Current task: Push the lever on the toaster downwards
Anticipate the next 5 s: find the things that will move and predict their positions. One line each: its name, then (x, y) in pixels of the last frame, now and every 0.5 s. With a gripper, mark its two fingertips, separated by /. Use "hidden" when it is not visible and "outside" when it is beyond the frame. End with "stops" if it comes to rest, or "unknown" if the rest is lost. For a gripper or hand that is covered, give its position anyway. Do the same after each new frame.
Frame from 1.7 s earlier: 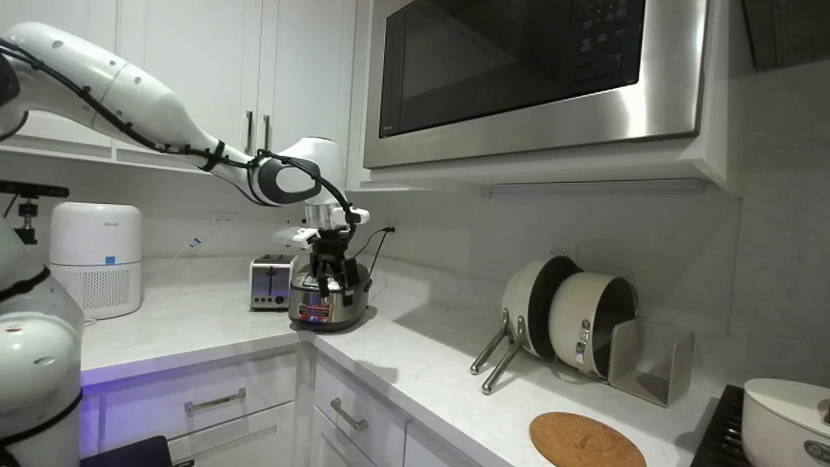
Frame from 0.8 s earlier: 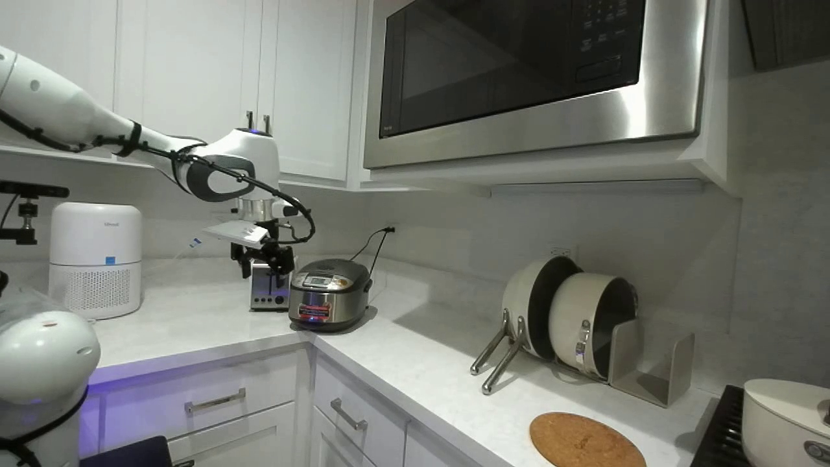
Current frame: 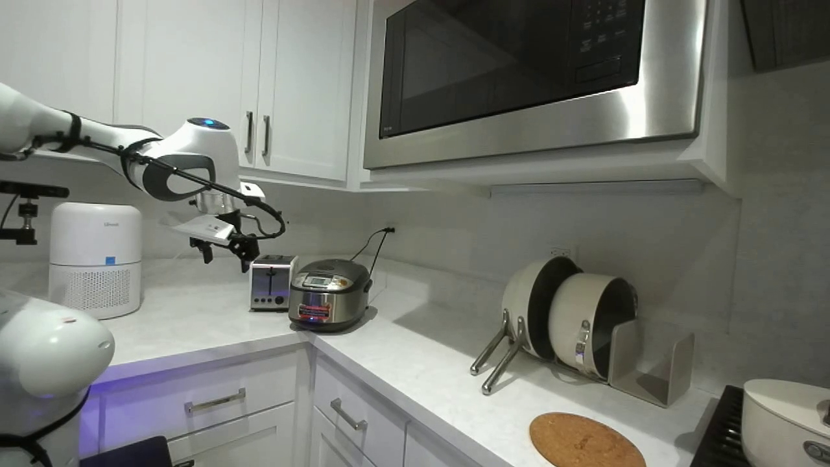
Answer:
gripper: (246, 270)/(212, 262) (244, 270)/(210, 262) (244, 272)/(209, 266) (242, 273)/(206, 267) (241, 273)/(204, 267) (211, 279)/(173, 276) (208, 267)/(171, 265) (215, 268)/(183, 267) (238, 265)/(220, 266) (248, 258)/(247, 259) (257, 261)/(257, 262)

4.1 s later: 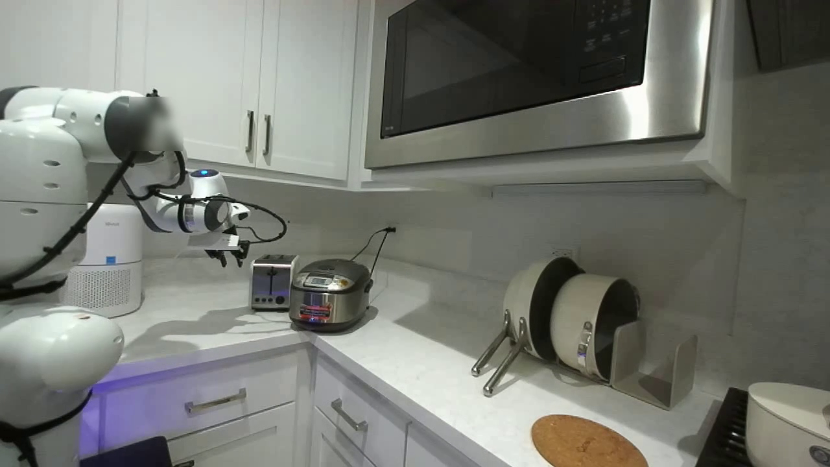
black toaster lever: (270, 272) (270, 272) (270, 272) (270, 273) (271, 274) (271, 278) (270, 283) (270, 288) stops
gripper: (241, 264)/(225, 264) (248, 258)/(248, 259) (259, 262)/(259, 262) (269, 263)/(269, 263) (271, 269)/(271, 269) (271, 271)/(271, 271) (272, 274)/(271, 274) (271, 283)/(271, 283) (271, 288)/(271, 288) stops

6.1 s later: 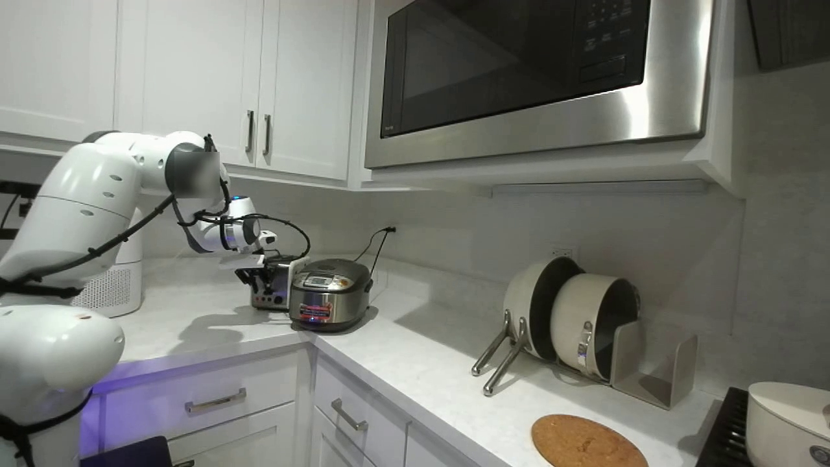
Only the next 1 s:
gripper: (267, 292)/(258, 292) (261, 277)/(237, 279) (268, 255)/(244, 259)

